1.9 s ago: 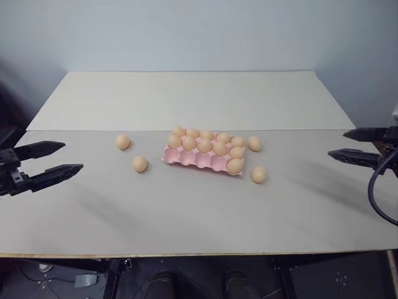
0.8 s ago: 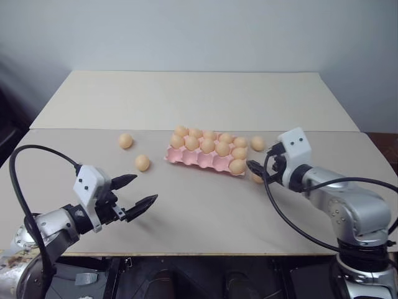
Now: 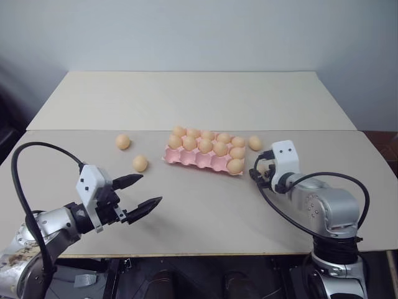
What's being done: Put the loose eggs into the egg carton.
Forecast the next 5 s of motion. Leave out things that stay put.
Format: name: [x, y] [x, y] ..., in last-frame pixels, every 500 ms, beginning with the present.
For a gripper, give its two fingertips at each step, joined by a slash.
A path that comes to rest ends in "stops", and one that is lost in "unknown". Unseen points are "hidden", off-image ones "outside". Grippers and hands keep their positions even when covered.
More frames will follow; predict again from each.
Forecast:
light brown egg: [261, 171] hidden [221, 153] [219, 159] stops
light brown egg: [255, 143] hidden [256, 143] [256, 143] [254, 143] [252, 142] [253, 141] [254, 140] [254, 138] [233, 136] [208, 145]
left gripper: [144, 176]/[162, 197] [140, 171]/[160, 191] [141, 169]/[162, 188] [141, 168]/[162, 187] [143, 166]/[165, 185] [148, 162]/[168, 182] [151, 161]/[172, 181] [155, 160]/[176, 181] [159, 160]/[180, 180] [144, 164]/[166, 183] [135, 168]/[157, 185]
right gripper: [251, 172]/[270, 165] [235, 144]/[251, 138] [215, 147]/[232, 141] [209, 155]/[226, 149] [224, 144]/[246, 137] [253, 123]/[276, 117] [256, 123]/[277, 117] [251, 132]/[270, 126] [246, 141]/[262, 134] [223, 138]/[240, 131] [197, 148]/[214, 138]

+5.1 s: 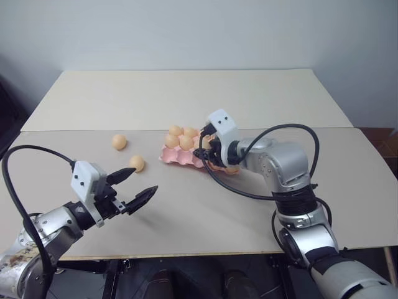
light brown egg: [216, 161] [216, 161] hidden [218, 161] [218, 162] [220, 162] [223, 163] stops
light brown egg: [204, 149] [202, 155] [202, 158] [202, 159] [202, 159] [205, 159] [208, 159] stops
light brown egg: [137, 164] [136, 164] [137, 164] [138, 163] [139, 164] [142, 163] [145, 162] [145, 162] [141, 161] [132, 141] [188, 140]
light brown egg: [119, 142] [119, 142] [119, 142] [120, 142] [122, 142] [126, 141] [129, 140] stops
left gripper: [136, 168]/[158, 186] [136, 168]/[158, 185] [120, 167]/[142, 185] [79, 165]/[102, 182] [47, 161]/[70, 178] [115, 164]/[142, 168] [126, 159]/[155, 161] [127, 157]/[154, 156] [132, 156]/[148, 155] [124, 138]/[143, 137] [181, 134]/[198, 136]
right gripper: [193, 153]/[210, 143] [191, 156]/[210, 146] [205, 154]/[224, 141] [243, 146]/[258, 131] [298, 148]/[311, 130] [293, 149]/[305, 128] [285, 151]/[296, 131] [283, 150]/[295, 130] [281, 146]/[294, 128] [279, 146]/[291, 126] [282, 148]/[296, 127]

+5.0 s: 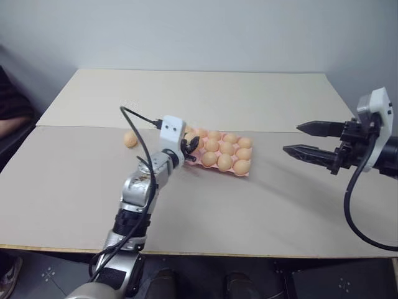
light brown egg: [188, 140] [190, 147] [192, 154] stops
light brown egg: [130, 139] [130, 139] [130, 139] [129, 140] [129, 140] [128, 140] [129, 140] [129, 140] [129, 140] [132, 139] [150, 141]
left gripper: [181, 134]/[198, 136] [182, 141]/[201, 143] [183, 148]/[203, 151] [157, 149]/[182, 153] [117, 149]/[144, 156] [76, 148]/[106, 158] [92, 146]/[123, 148] [107, 136]/[132, 136] [116, 135]/[140, 135] [123, 135]/[141, 135] [143, 137]/[159, 139]
right gripper: [282, 148]/[296, 127] [283, 149]/[296, 128] [283, 150]/[296, 129] [280, 149]/[292, 129] [275, 148]/[286, 127] [270, 147]/[280, 126] [263, 147]/[272, 126] [267, 151]/[277, 130] [269, 153]/[279, 132] [270, 156]/[281, 135] [272, 157]/[283, 136]

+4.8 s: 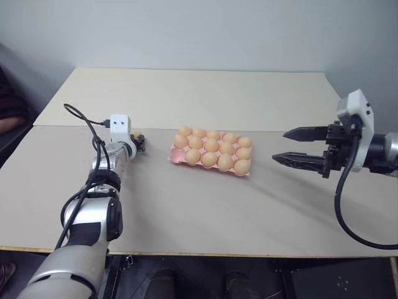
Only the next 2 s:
light brown egg: [134, 138] [175, 146] [177, 152] stops
left gripper: [126, 135]/[142, 135] [169, 141]/[185, 146] [172, 143]/[188, 146] [170, 142]/[189, 147] [168, 141]/[190, 147]

